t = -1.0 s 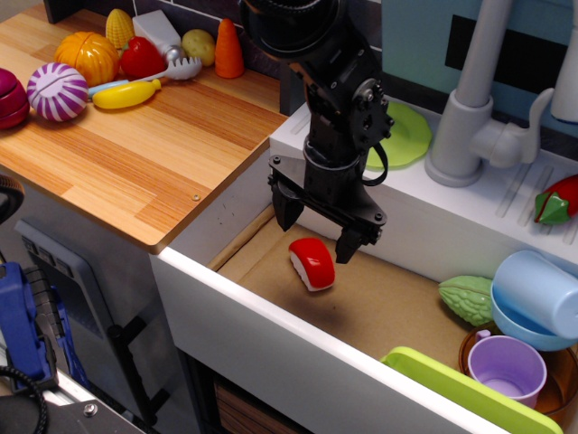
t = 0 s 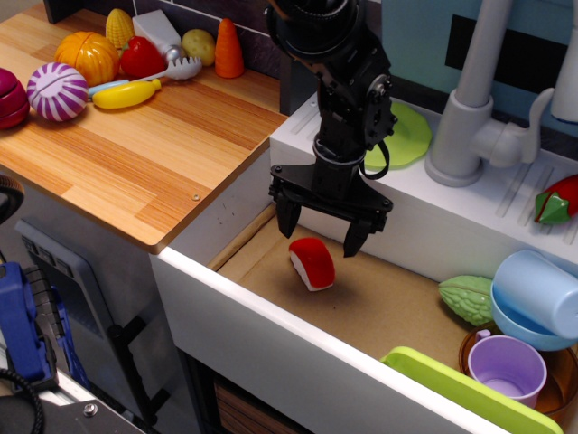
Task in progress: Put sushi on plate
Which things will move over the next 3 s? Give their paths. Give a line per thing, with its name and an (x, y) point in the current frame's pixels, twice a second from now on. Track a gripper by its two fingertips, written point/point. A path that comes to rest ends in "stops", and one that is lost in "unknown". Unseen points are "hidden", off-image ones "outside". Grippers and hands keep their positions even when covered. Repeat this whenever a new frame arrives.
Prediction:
red and white toy sushi: (312, 264) (312, 264) (312, 264) (310, 263) (303, 257) (314, 203) (362, 147)
black robot gripper: (287, 238)/(348, 258) (290, 252)/(351, 267) (282, 274)/(342, 284) (285, 276)/(336, 284) (277, 270)/(321, 278) (286, 212)/(325, 229) (334, 154)/(372, 178)

